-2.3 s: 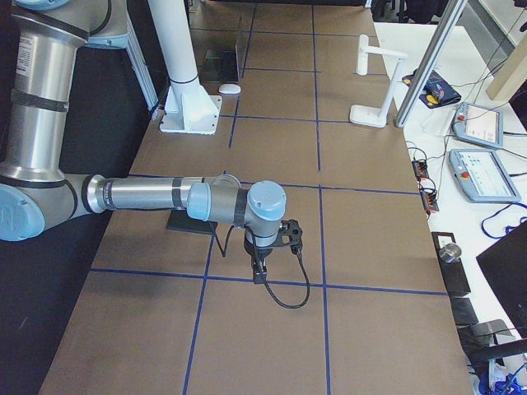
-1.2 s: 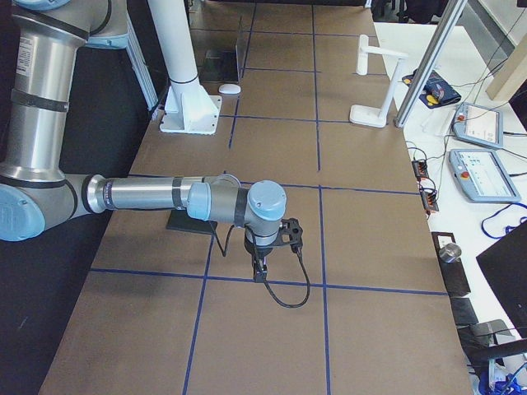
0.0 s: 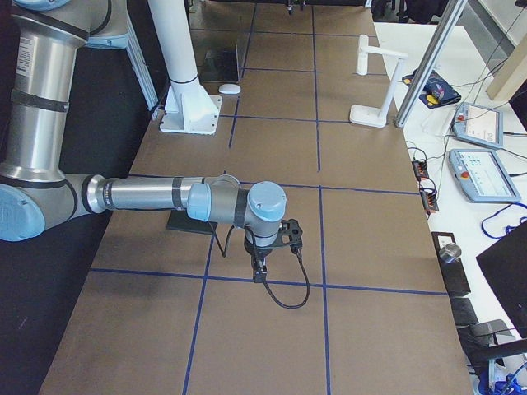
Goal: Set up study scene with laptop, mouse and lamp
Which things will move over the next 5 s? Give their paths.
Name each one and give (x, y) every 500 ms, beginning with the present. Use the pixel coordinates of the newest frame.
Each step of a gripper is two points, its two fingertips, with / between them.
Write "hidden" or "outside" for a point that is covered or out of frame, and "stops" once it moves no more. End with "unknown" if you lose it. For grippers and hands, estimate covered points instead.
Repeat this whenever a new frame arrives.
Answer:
grey laptop: (226, 58) (226, 58) (226, 58) (226, 58) (226, 58) (226, 58) (226, 58) (229, 58) (240, 60) (256, 63) (277, 72)
robot's left gripper: (300, 13)/(290, 17) (282, 22)/(267, 22) (255, 30)/(238, 26) (246, 36)/(229, 33) (244, 39)/(228, 37) (242, 42)/(227, 39) (242, 42)/(233, 41) (244, 38)/(243, 38) (255, 32)/(254, 32) (270, 33)/(269, 33) (295, 44)/(294, 44)

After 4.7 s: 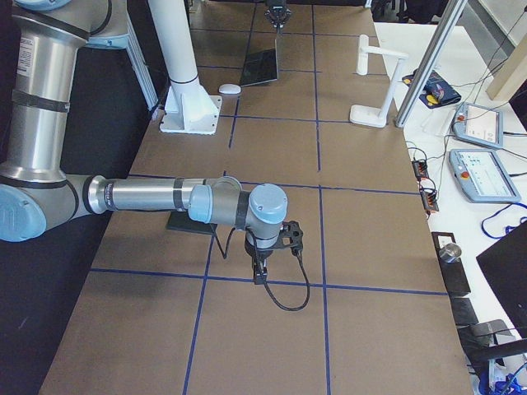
grey laptop: (262, 63) (284, 76) (298, 82) (311, 88) (324, 94) stops
robot's left gripper: (278, 35)/(277, 35) (302, 48)/(301, 48) (322, 62)/(321, 62) (335, 67)/(334, 67) (339, 65)/(335, 66) (342, 59)/(333, 62) (325, 43)/(315, 45) (309, 30)/(296, 33) (301, 7)/(292, 14) outside/(285, 1) outside/(282, 1)
robot's right gripper: (254, 251)/(257, 279) (254, 251)/(257, 279) (254, 251)/(258, 279) (254, 251)/(257, 280) (254, 252)/(257, 280) (254, 252)/(257, 280) (254, 251)/(257, 280) (258, 248)/(263, 276) (266, 235)/(271, 261) (262, 212)/(262, 237) (237, 203)/(234, 228)

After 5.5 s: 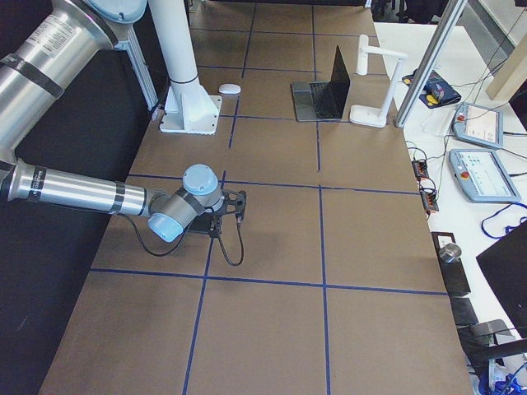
black mouse pad: (192, 220) (192, 220) (192, 220) (192, 220) hidden hidden hidden hidden hidden hidden (314, 134)
robot's right gripper: (223, 209)/(219, 233) (214, 221)/(211, 245) (211, 223)/(208, 246) (207, 220)/(204, 242) (207, 222)/(205, 235) (207, 222)/(207, 222) (215, 208)/(215, 208) (243, 192)/(243, 192) (275, 172)/(275, 172) (311, 146)/(311, 147) (329, 137)/(329, 137)

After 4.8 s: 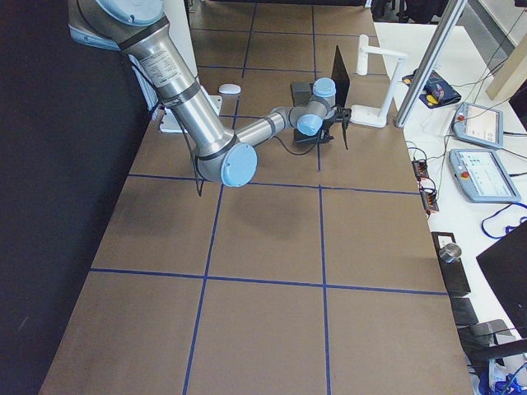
robot's left gripper: outside/(282, 2) outside/(282, 2) outside/(284, 1) outside/(285, 4) (283, 12)/(279, 18) (273, 35)/(271, 42) (254, 61)/(252, 69) (237, 80)/(235, 89) (234, 84)/(232, 93) stops
robot's right gripper: (325, 139)/(325, 139) (332, 135)/(332, 135) (335, 135)/(335, 144) (336, 144)/(339, 160) (326, 174)/(335, 192) (290, 219)/(301, 242) (268, 237)/(276, 264) stops

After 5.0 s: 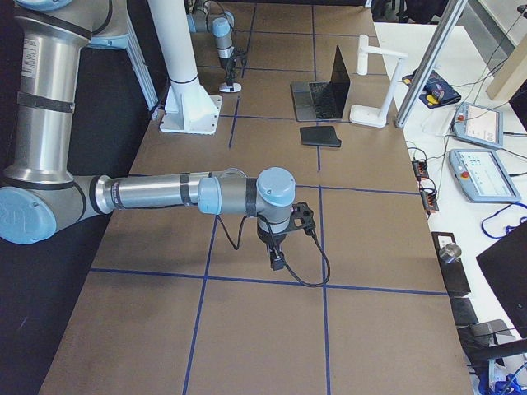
white computer mouse: (230, 87) (250, 94) (271, 101) (291, 108) (310, 121) (322, 131) (323, 134) stops
robot's left gripper: (233, 87)/(232, 93) (242, 86)/(241, 92) (264, 95)/(264, 101) (293, 107)/(295, 114) (318, 122)/(321, 129) (324, 128)/(327, 135) (325, 123)/(329, 134) (319, 117)/(322, 127) (300, 91)/(301, 100) (285, 56)/(282, 66) (289, 16)/(283, 25)
robot's right gripper: (266, 239)/(274, 266) (266, 240)/(274, 267) (266, 241)/(273, 268) (265, 241)/(273, 268) (265, 241)/(273, 269) (265, 242)/(273, 269) (265, 242)/(273, 269) (265, 242)/(272, 269) (265, 242)/(273, 270) (262, 245)/(268, 273) (259, 247)/(265, 274)

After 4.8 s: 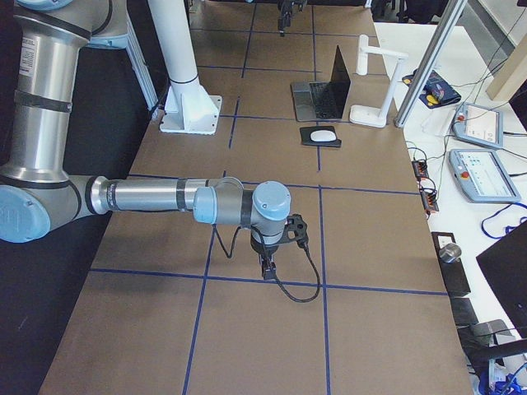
robot's left gripper: (287, 29)/(282, 38) outside/(285, 6) outside outside outside outside stops

